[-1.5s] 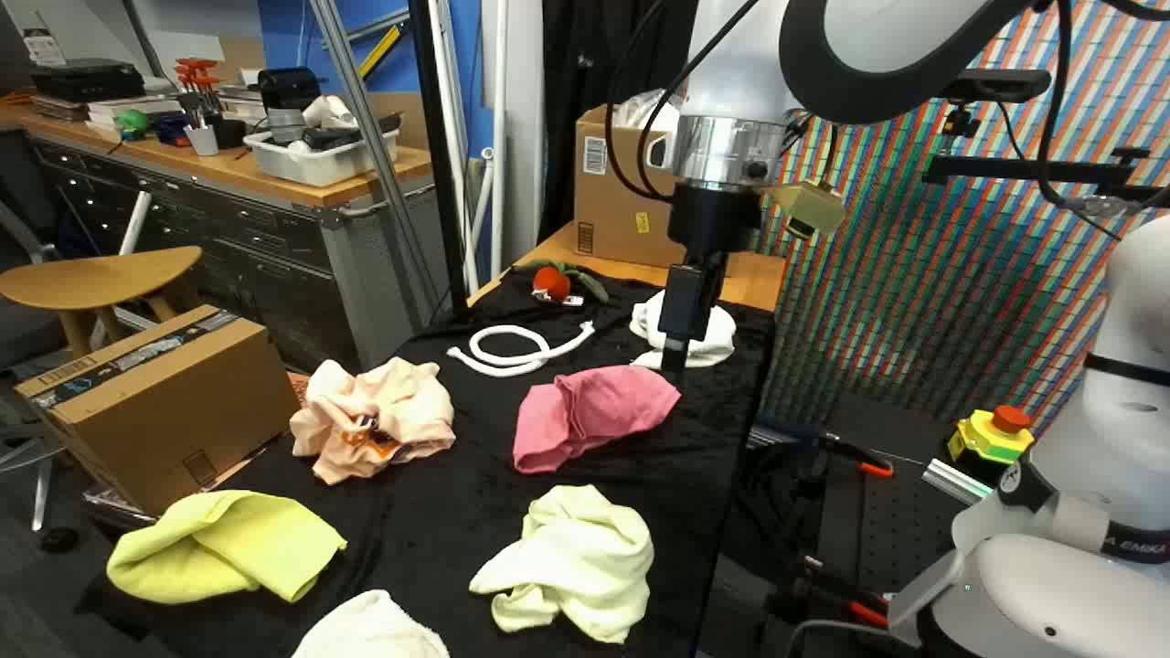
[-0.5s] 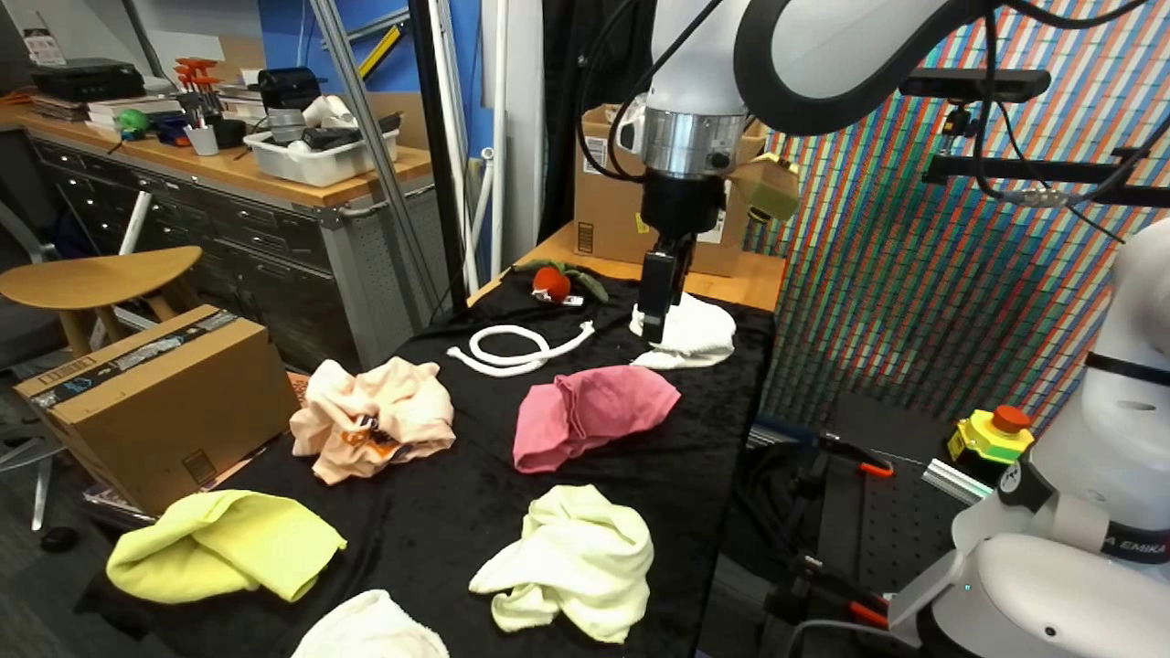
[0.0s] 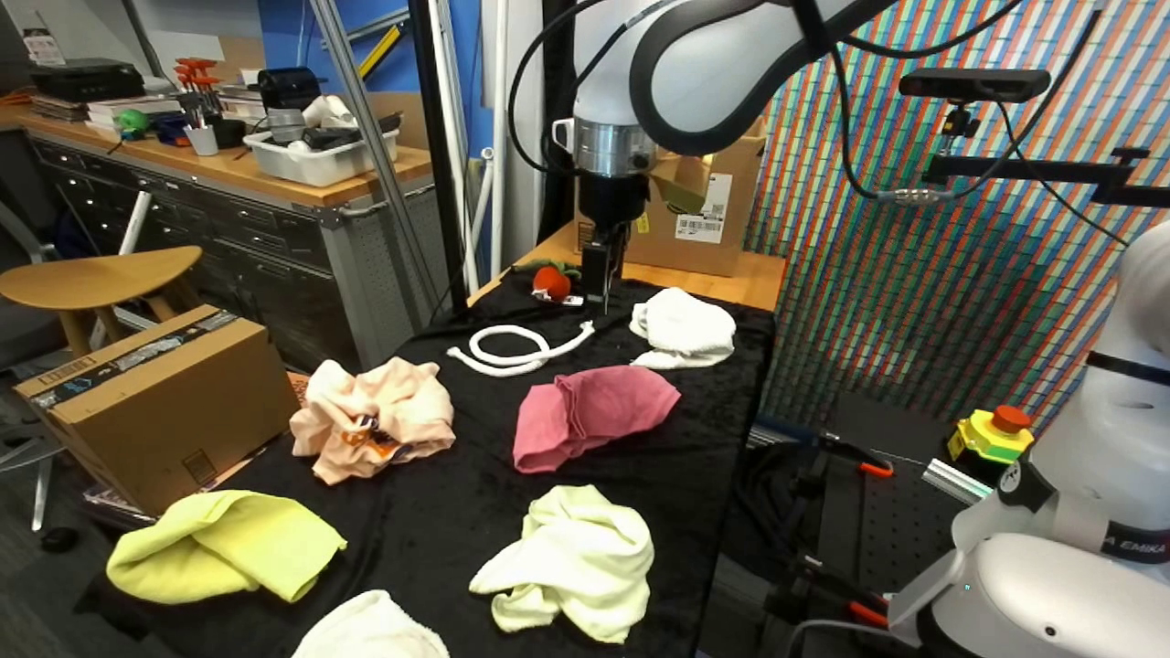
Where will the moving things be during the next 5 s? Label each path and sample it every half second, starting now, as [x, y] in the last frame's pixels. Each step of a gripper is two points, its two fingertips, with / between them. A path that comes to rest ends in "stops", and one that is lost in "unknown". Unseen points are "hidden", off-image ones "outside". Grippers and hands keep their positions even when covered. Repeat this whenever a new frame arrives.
white rope: [519, 349] [519, 349] [519, 349] [519, 349] [519, 349] [519, 349] [519, 349] [518, 347] [518, 346] [517, 337] [524, 317]
gripper: [612, 276]/[597, 311] [565, 285]/[552, 319] [540, 313]/[536, 346] [543, 330]/[546, 361] [544, 334]/[550, 366] [551, 331]/[557, 362] [557, 327]/[562, 355] [560, 336]/[562, 348] [560, 336]/[560, 339] [553, 315]/[553, 319] [565, 275]/[565, 279]

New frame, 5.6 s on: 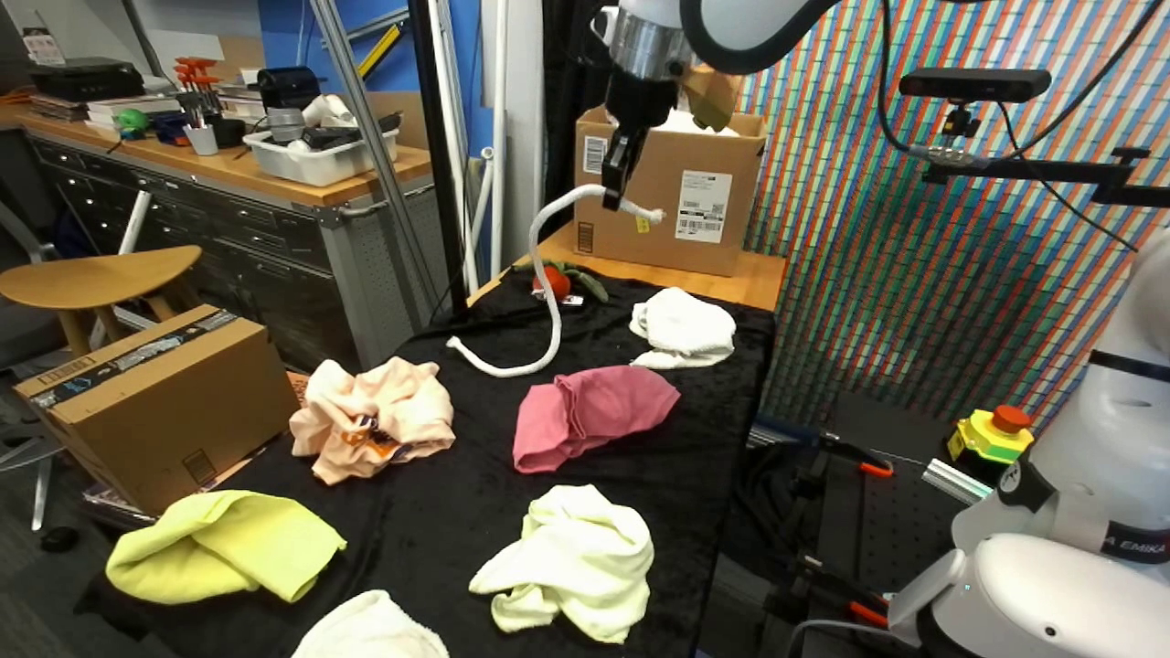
white rope: [552, 276] [584, 236] [619, 199] [631, 194] [609, 287] [589, 383] [571, 405] [570, 435] stops
gripper: [612, 202]/[610, 205] [649, 124]/[646, 127] [679, 63]/[677, 65] [672, 86]/[673, 88] [636, 241]/[639, 244] [604, 378]/[609, 382] [579, 411]/[584, 414] [563, 378]/[582, 393] [540, 331]/[560, 365] [537, 286]/[534, 318] [542, 249]/[522, 272]

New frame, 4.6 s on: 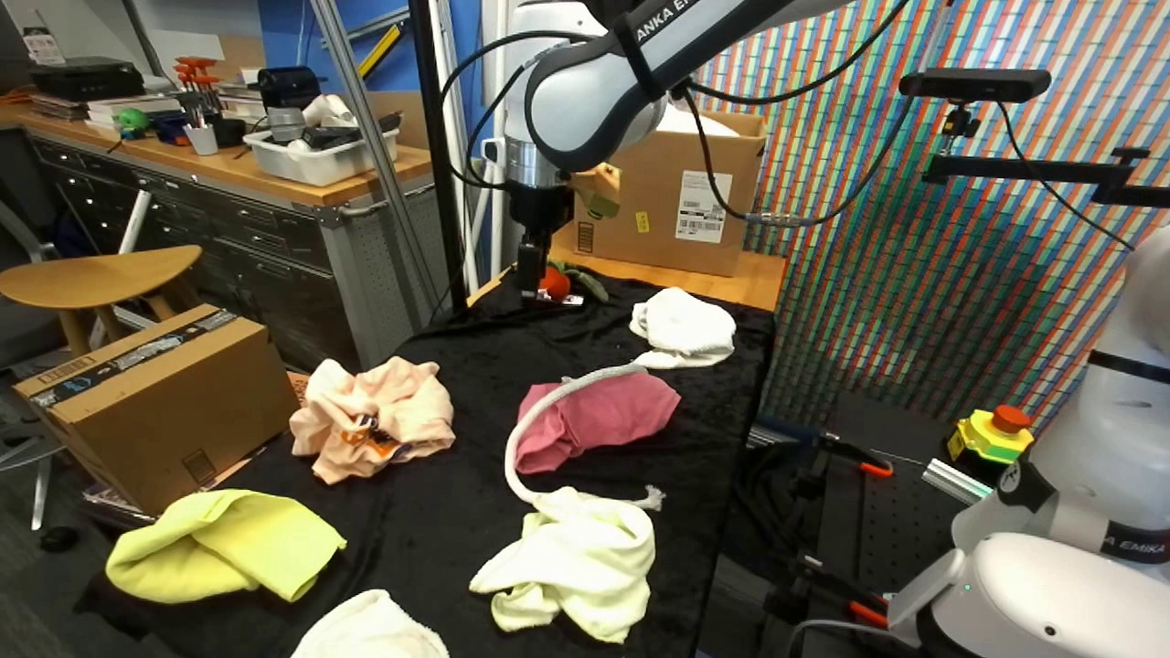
red plush radish with green leaves: [561, 283] [561, 283] [561, 283] [561, 283] [561, 283] [564, 283] [565, 283] [565, 283] [564, 279] [558, 268] [548, 258]
gripper: [538, 278]/[531, 309] [544, 245]/[522, 266] [545, 255]/[517, 271] [549, 268]/[517, 283] [562, 275]/[529, 292] [569, 272]/[537, 289] [567, 280]/[551, 289] [562, 284]/[559, 286] [563, 279]/[560, 281] [562, 255]/[559, 256] [550, 244]/[547, 246]

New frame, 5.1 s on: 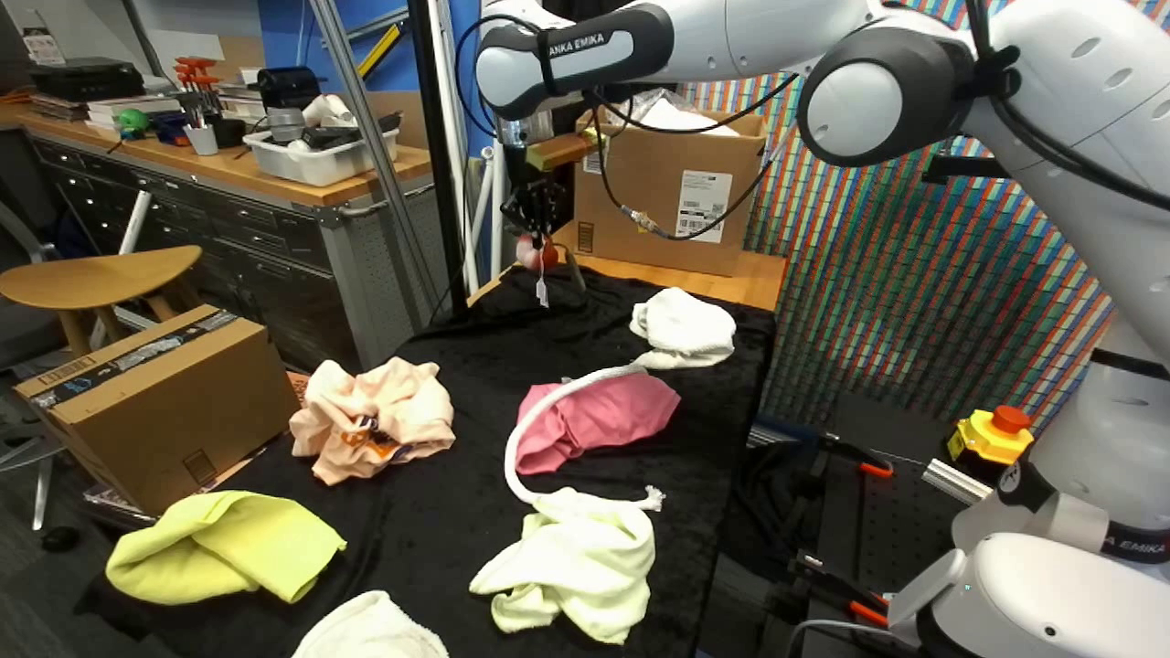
red plush radish with green leaves: [543, 260] [539, 279] [557, 303] [579, 334] [588, 364] [581, 373] stops
gripper: [546, 245]/[542, 247] [539, 263]/[535, 265] [558, 286]/[554, 288] [584, 322]/[582, 324] [608, 372]/[606, 374] [595, 387]/[593, 390] [599, 387]/[594, 396] [606, 362]/[597, 385] [623, 332]/[611, 357] [659, 315]/[635, 341] [684, 306]/[652, 329]

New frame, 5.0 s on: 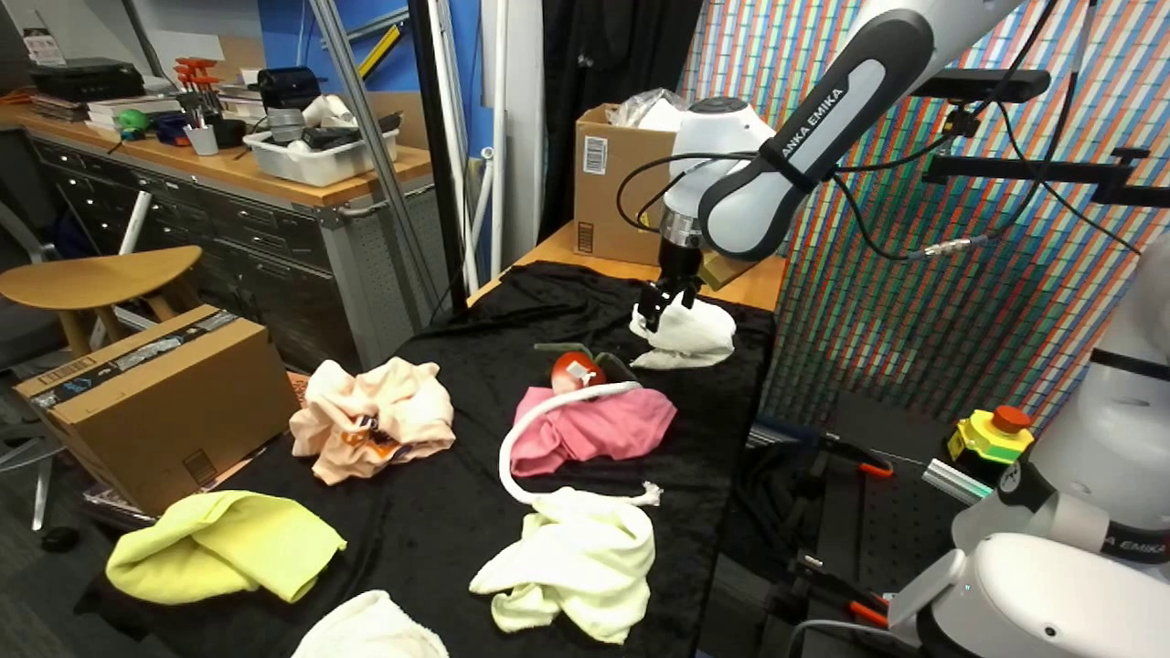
white towel: [684, 329] [684, 331] [682, 331] [681, 330] [680, 329] [673, 323] [645, 307] [604, 299] [583, 326] [570, 357] [570, 370]
gripper: [684, 306]/[652, 329] [683, 297]/[650, 318] [682, 302]/[650, 322] [671, 309]/[654, 319] [663, 309]/[658, 312] [652, 299]/[646, 303] [622, 274]/[618, 278] [582, 258]/[578, 262] [556, 304]/[555, 309] [540, 341]/[540, 347] [533, 332]/[534, 355]

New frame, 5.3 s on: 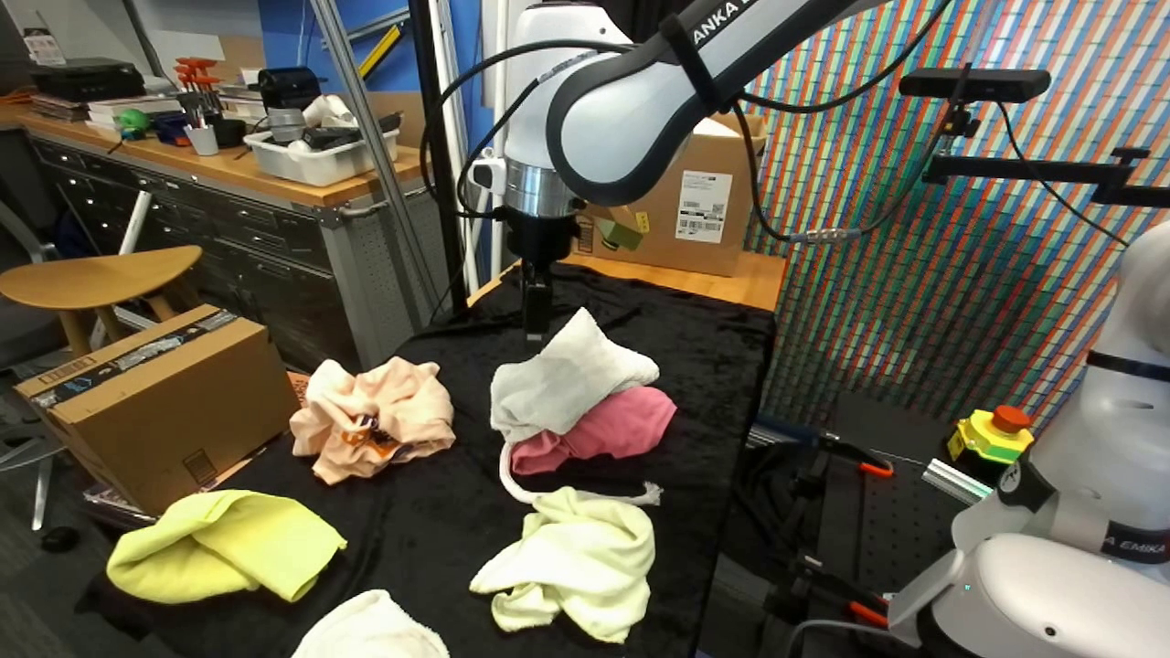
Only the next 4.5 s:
gripper: [528, 313]/[532, 350] [495, 298]/[497, 338] [426, 328]/[422, 379] [386, 360]/[369, 413] [378, 382]/[351, 434] [372, 403]/[338, 453] [382, 395]/[346, 443] [386, 397]/[358, 431] [372, 426]/[366, 434] [369, 395]/[365, 400]

